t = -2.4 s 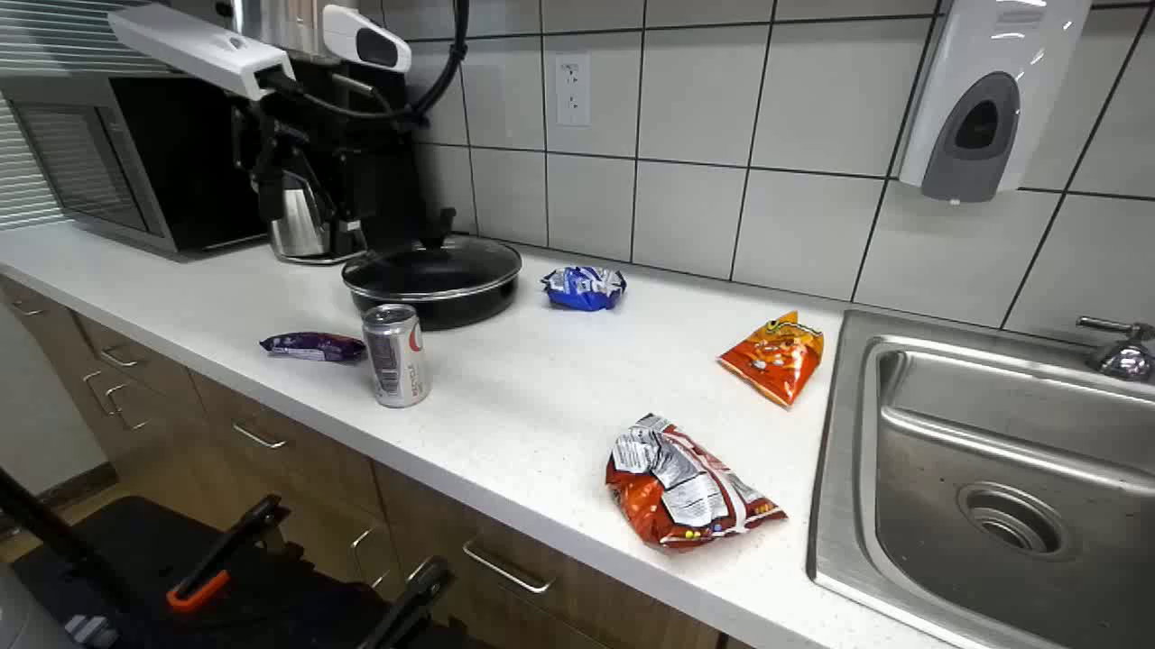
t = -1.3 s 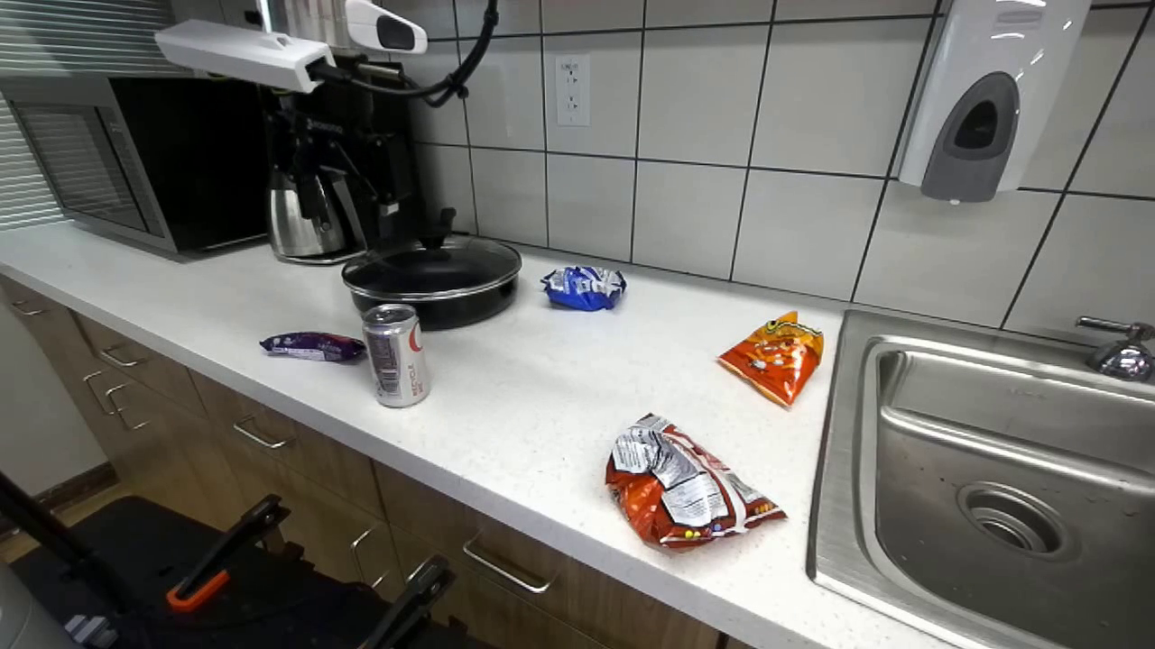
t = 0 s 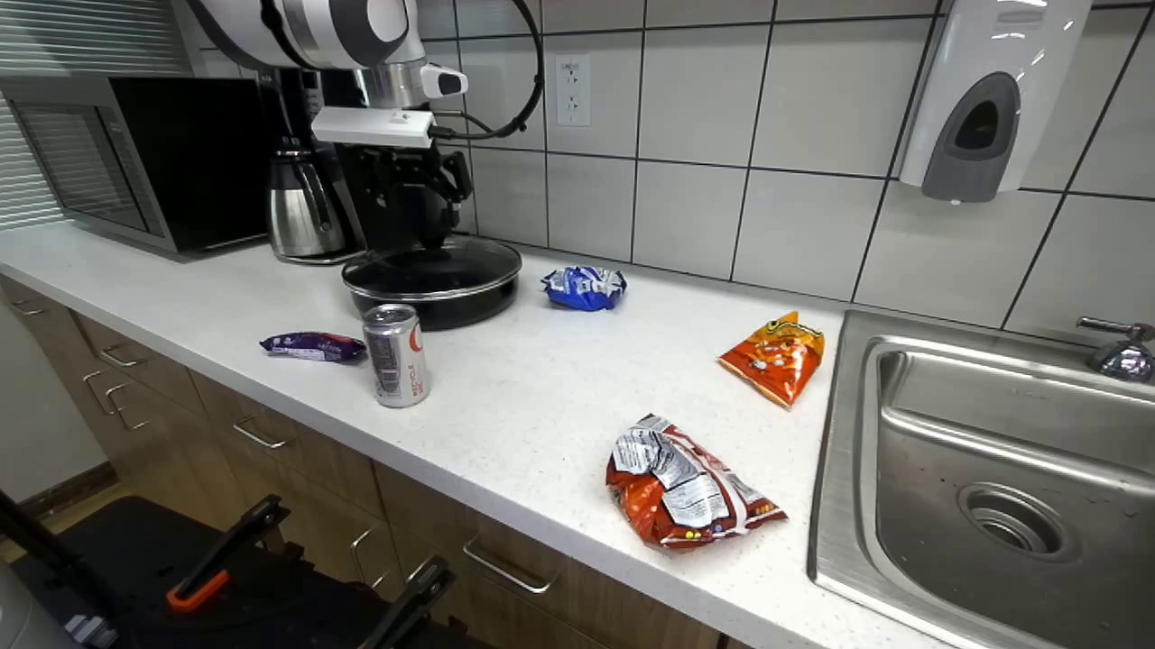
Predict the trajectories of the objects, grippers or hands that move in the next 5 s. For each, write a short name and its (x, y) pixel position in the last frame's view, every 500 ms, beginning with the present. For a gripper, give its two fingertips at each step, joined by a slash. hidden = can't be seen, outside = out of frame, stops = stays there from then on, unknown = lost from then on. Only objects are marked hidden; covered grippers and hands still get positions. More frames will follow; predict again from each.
glass pan lid with black knob: (431, 265) (431, 265) (431, 265) (431, 265) (431, 265) (431, 265) (431, 265) (433, 263) (441, 258) (472, 253) (494, 267)
gripper: (453, 224)/(398, 220) (454, 226)/(399, 223) (453, 229)/(398, 225) (457, 238)/(403, 234) (457, 233)/(405, 229) (458, 236)/(406, 232) (454, 240)/(413, 237) (451, 240)/(416, 238) (460, 231)/(424, 228) (493, 221)/(458, 218) (514, 240)/(479, 234)

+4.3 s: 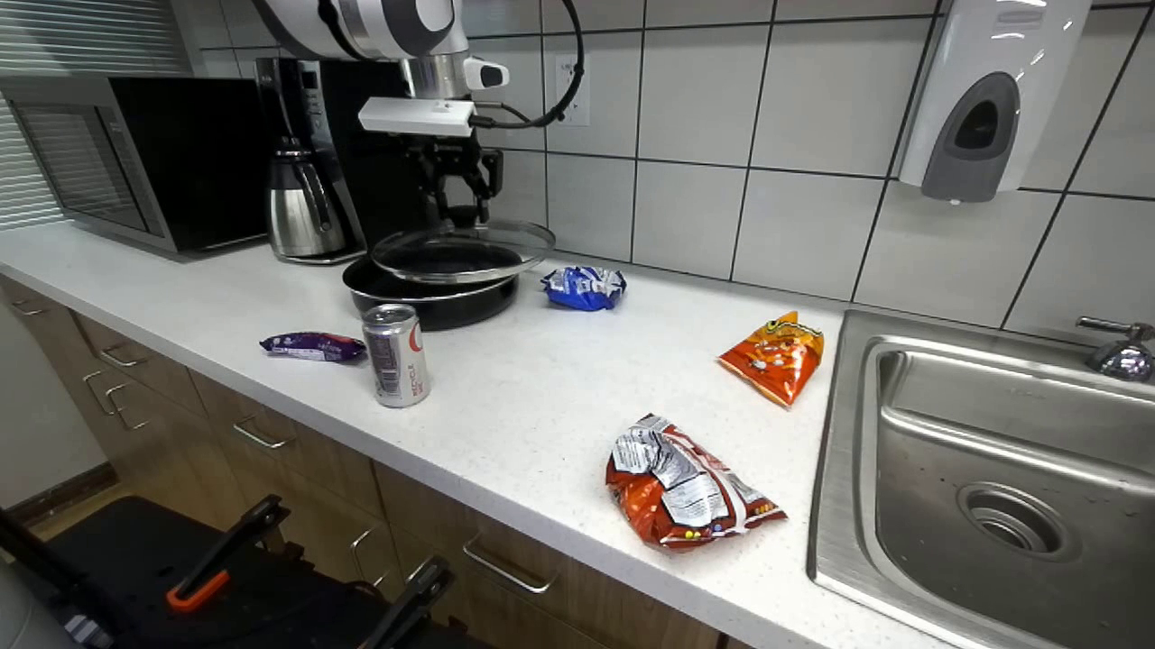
glass pan lid with black knob: (464, 249) (489, 262) (502, 277) (517, 290) (542, 298) (558, 311) (565, 333) (568, 345) (569, 356) stops
gripper: (483, 220)/(447, 218) (510, 234)/(475, 229) (519, 249)/(484, 242) (537, 259)/(503, 249) (564, 264)/(530, 254) (579, 279)/(545, 268) (585, 304)/(552, 291) (588, 316)/(555, 303) (588, 321)/(556, 308) (601, 300)/(553, 281) (609, 258)/(559, 243)

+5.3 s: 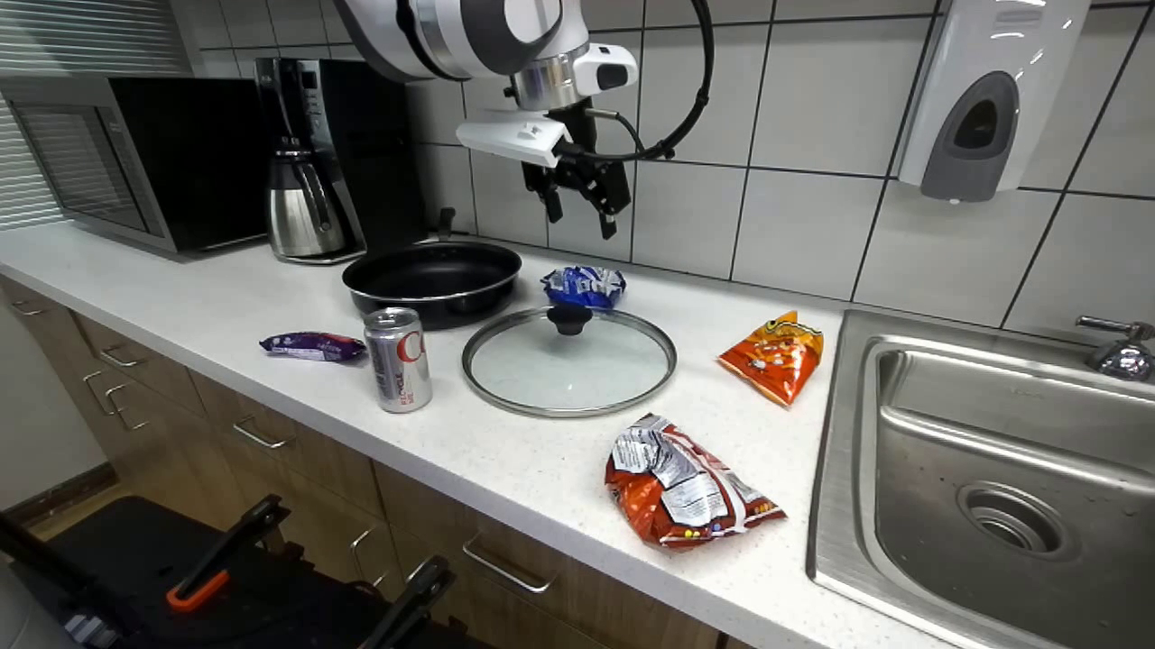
gripper: (608, 235)/(558, 221) (595, 228)/(546, 214) (595, 229)/(546, 215) (598, 240)/(551, 225) (600, 249)/(555, 233) (585, 261)/(544, 244) (587, 270)/(551, 251) (585, 280)/(551, 260) (578, 282)/(562, 272) (569, 279)/(569, 279) (564, 261)/(564, 260)

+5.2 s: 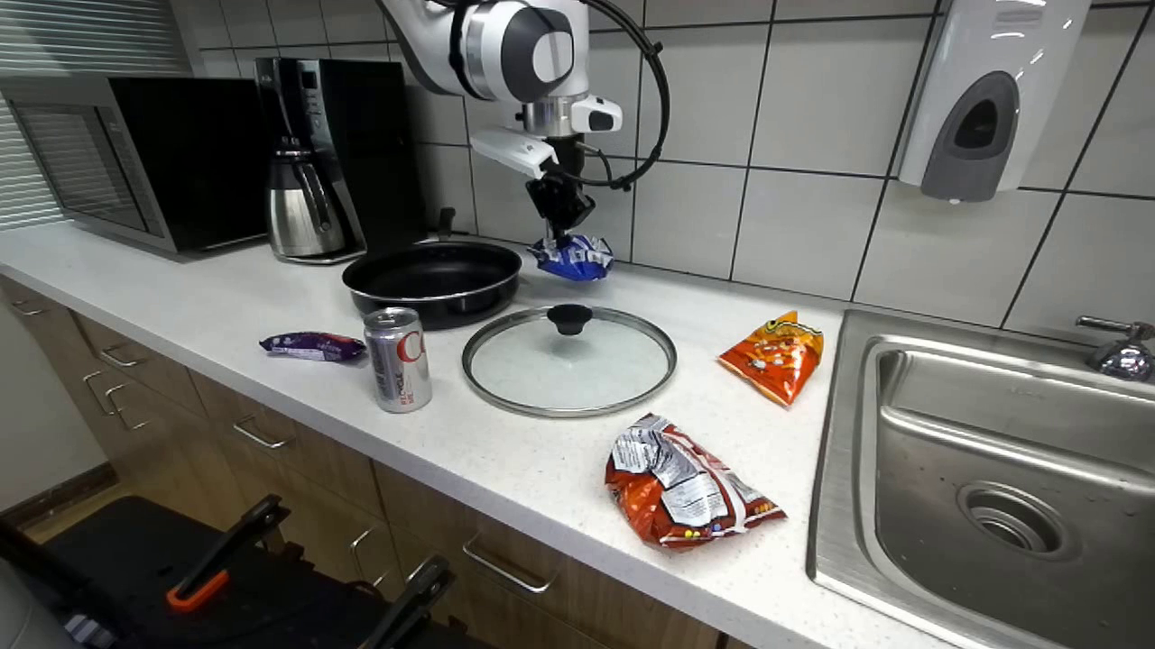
blue snack bag: (572, 256) (532, 244) (492, 233) (453, 223) (430, 247) (428, 267) stops
gripper: (561, 246)/(561, 246) (527, 206)/(527, 206) (476, 197)/(475, 197) (445, 211)/(445, 211) (423, 235)/(423, 235) (423, 254)/(423, 254) (425, 256)/(425, 256) (439, 254)/(414, 248) (481, 236)/(434, 225) (526, 223)/(480, 212) (581, 234)/(535, 223)

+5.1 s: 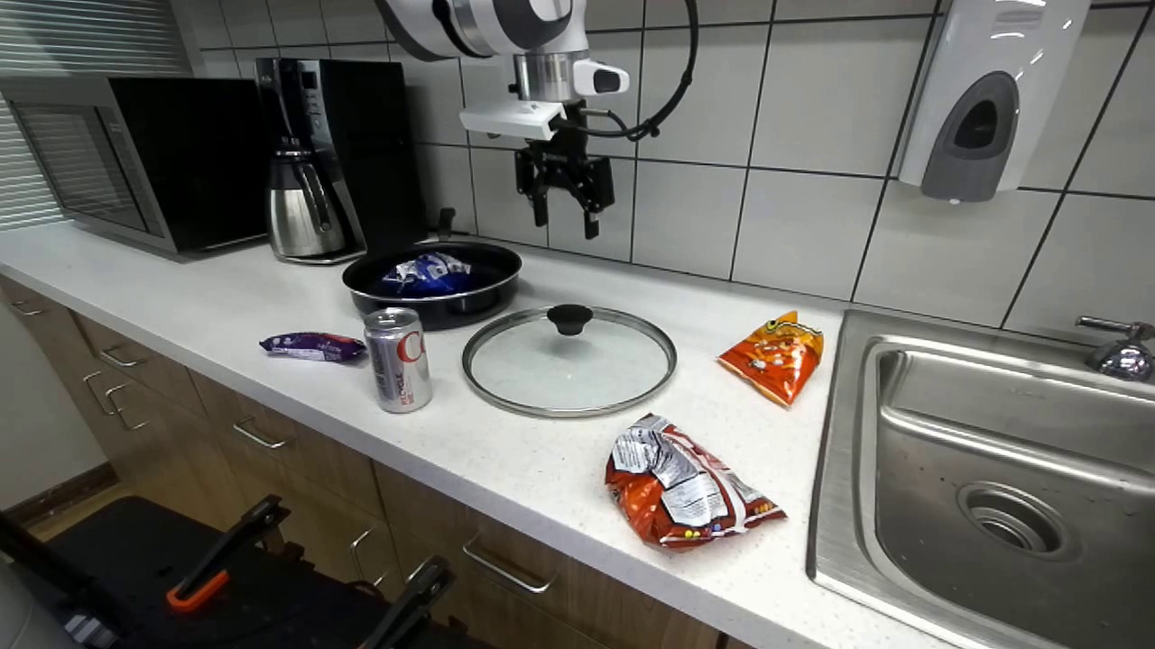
gripper: (590, 237)/(544, 226) (649, 255)/(603, 242) (693, 276)/(660, 256) (696, 280)/(667, 258) (698, 283)/(671, 260) (732, 296)/(716, 274) (765, 310)/(753, 292) (799, 327)/(792, 310) (807, 334)/(802, 317) (800, 343)/(797, 324) (801, 344)/(798, 325)

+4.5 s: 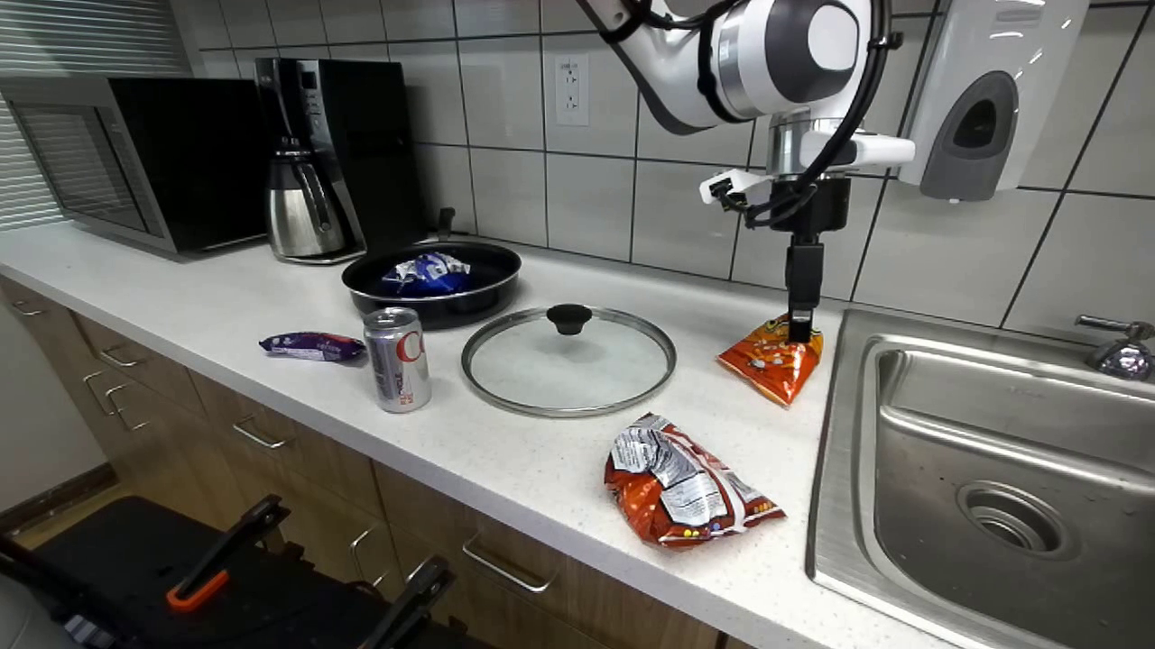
orange Cheetos bag: (776, 357) (776, 357) (777, 355) (780, 350) (780, 320) (742, 287) (699, 260) (654, 248) (614, 243) (571, 236) (531, 234)
gripper: (800, 344)/(797, 325) (801, 344)/(798, 325) (802, 346)/(800, 337) (804, 338)/(804, 337) (808, 310)/(808, 310) (778, 267)/(778, 267) (720, 244)/(719, 244) (681, 235)/(681, 235) (638, 228)/(638, 228) (592, 222)/(592, 222) (550, 221)/(550, 221)

